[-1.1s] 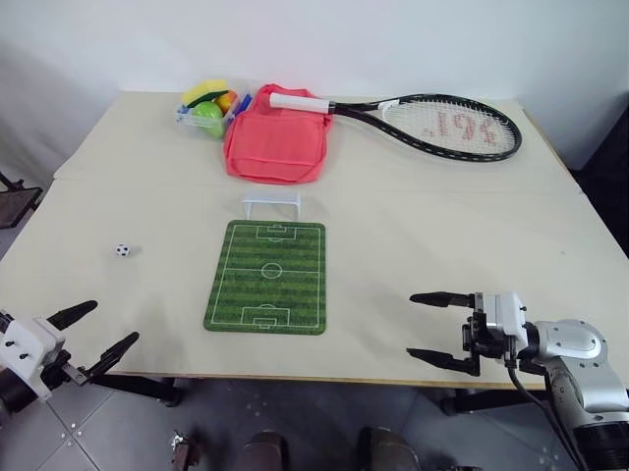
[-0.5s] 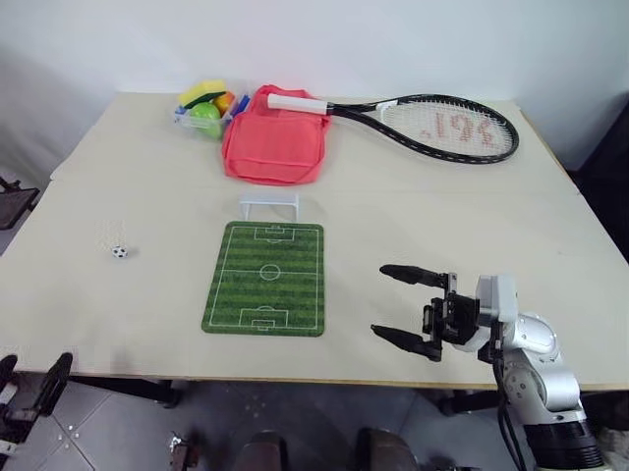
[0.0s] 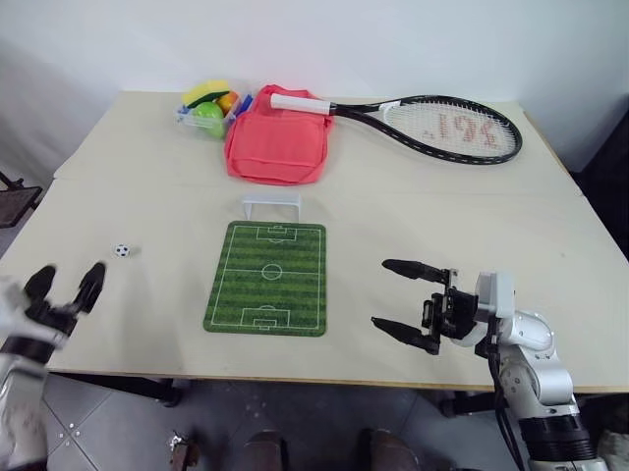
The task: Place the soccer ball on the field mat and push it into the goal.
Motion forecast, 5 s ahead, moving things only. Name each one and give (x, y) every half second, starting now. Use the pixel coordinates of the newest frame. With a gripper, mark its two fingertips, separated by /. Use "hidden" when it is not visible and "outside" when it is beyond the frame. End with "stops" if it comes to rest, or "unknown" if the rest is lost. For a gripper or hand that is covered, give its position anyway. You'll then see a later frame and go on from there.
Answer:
small black and white soccer ball: (121, 250) (115, 254) (113, 256) (147, 264) (197, 286) (247, 309) (258, 313) (258, 311) (253, 312) (258, 310) (258, 310)
left gripper: (52, 266)/(102, 263) (85, 250)/(120, 248) (109, 250)/(128, 250) (152, 256)/(164, 261) (206, 279)/(212, 289) (260, 303)/(261, 318) (272, 303)/(272, 328) (277, 295)/(275, 327) (223, 313)/(225, 336) (253, 354)/(253, 362) (264, 325)/(264, 333)
right gripper: (382, 263)/(371, 319) (381, 262)/(367, 317) (381, 260)/(364, 313) (390, 269)/(375, 324) (403, 287)/(392, 345) (415, 305)/(408, 367) (413, 309)/(408, 372) (410, 310)/(405, 371) (410, 293)/(403, 353) (392, 294)/(389, 355) (397, 308)/(391, 366)

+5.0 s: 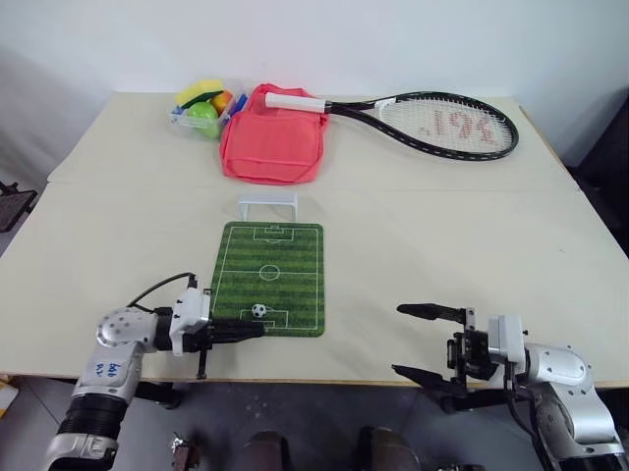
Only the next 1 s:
small black and white soccer ball: (258, 310) (263, 271) (262, 221)
left gripper: (264, 325)/(264, 333) (272, 279)/(273, 285) (166, 252)/(171, 255)
right gripper: (397, 308)/(391, 366) (399, 298)/(385, 351) (400, 258)/(374, 298)

